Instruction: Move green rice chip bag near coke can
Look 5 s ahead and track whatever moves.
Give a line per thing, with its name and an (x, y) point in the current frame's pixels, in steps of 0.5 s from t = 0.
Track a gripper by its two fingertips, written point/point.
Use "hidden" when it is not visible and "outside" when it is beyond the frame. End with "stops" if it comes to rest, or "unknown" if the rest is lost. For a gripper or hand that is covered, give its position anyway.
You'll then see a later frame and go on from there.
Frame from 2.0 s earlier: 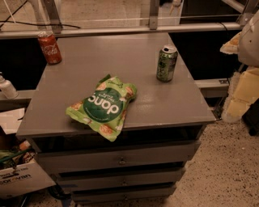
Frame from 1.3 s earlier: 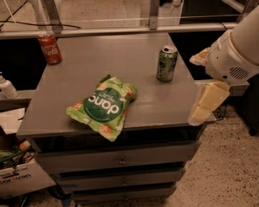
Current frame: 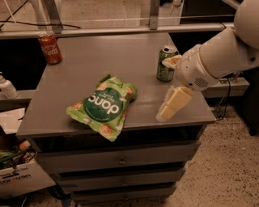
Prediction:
green rice chip bag: (104, 106) (104, 106) (104, 106) (104, 106) (101, 103) (92, 101) (87, 102) (85, 102) (96, 91) (107, 77) (108, 67)
robot gripper with yellow fingers: (163, 62)/(159, 119) (152, 57)/(147, 112) (141, 61)/(137, 113) (130, 66)/(128, 116) (123, 74)/(120, 114) (118, 82)/(115, 109) (116, 85)/(114, 105) (115, 86)/(113, 105) (125, 77)/(122, 93) (136, 63)/(131, 77) (137, 51)/(132, 65)

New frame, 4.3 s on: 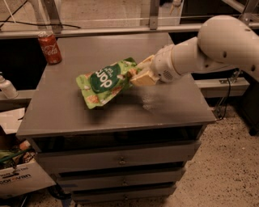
green rice chip bag: (107, 81) (108, 71) (104, 63) (101, 63) (95, 62) (89, 62) (83, 63) (74, 63) (67, 64) (64, 65) (63, 64)
robot gripper with yellow fingers: (135, 68)/(131, 81) (136, 55)/(132, 69) (130, 44)/(126, 59) (127, 44)/(123, 58) (119, 42)/(116, 56) (110, 41)/(108, 54) (103, 41)/(101, 54) (93, 41)/(91, 54) (84, 41)/(83, 54) (81, 43)/(80, 55) (80, 42)/(79, 55)

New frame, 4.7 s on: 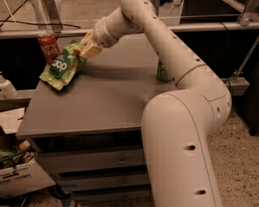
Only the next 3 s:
green rice chip bag: (64, 65) (63, 63) (64, 62) (64, 61) (65, 60) (67, 59) (69, 57)
robot gripper with yellow fingers: (80, 43)/(79, 55) (80, 42)/(79, 54) (81, 40)/(79, 53) (79, 39)/(80, 53) (82, 34)/(83, 55) (87, 27)/(89, 59) (92, 19)/(94, 62)

